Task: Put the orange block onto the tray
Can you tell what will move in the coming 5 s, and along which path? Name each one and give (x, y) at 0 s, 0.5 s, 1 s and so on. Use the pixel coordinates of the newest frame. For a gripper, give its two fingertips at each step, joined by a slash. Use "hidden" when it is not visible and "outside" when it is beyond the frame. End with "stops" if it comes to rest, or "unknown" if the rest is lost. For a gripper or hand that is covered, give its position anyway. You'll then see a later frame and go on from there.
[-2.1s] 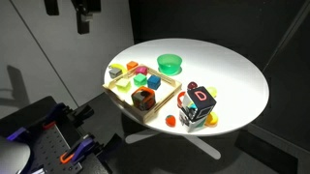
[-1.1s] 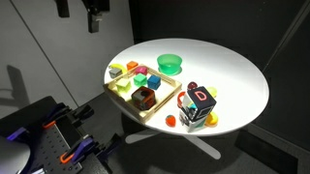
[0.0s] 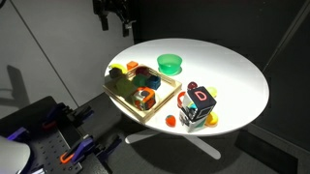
gripper: (125, 37)/(106, 31) (138, 42)/(121, 37) (142, 52)/(129, 47) (143, 55)/(131, 50) (143, 55)/(131, 51) (142, 58)/(129, 53) (139, 59)/(126, 56) (139, 59)/(126, 57) (139, 63)/(126, 61) stops

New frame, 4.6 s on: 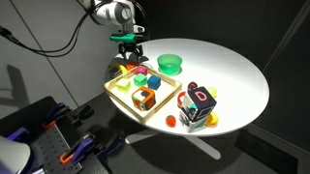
orange block: (132, 66) (132, 66) (132, 66) (132, 66) (131, 67) (131, 66) (131, 63) (132, 59) (133, 61) (135, 65) (133, 69)
gripper: (138, 62)/(126, 61) (138, 63)/(126, 61) (139, 63)/(127, 62) (139, 64)/(127, 63) (138, 65)/(128, 64) (137, 65)/(130, 64) (137, 62)/(130, 61) (138, 57)/(130, 56) (140, 56)/(132, 55) (143, 62)/(135, 61) (137, 69)/(130, 67)

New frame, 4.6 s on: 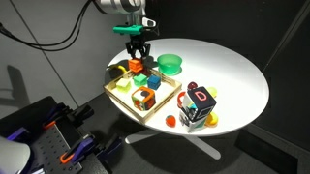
orange block: (136, 65) (133, 70) (130, 74) (128, 78) (135, 86) (138, 89) stops
gripper: (142, 63)/(135, 62) (136, 69)/(128, 68) (132, 73)/(124, 71) (135, 76)/(127, 74) (140, 77)/(128, 73) (140, 73)/(127, 68) (136, 66)/(123, 60) (126, 59)/(113, 54) (119, 53)/(107, 48) (115, 44)/(103, 39) (114, 43)/(102, 38)

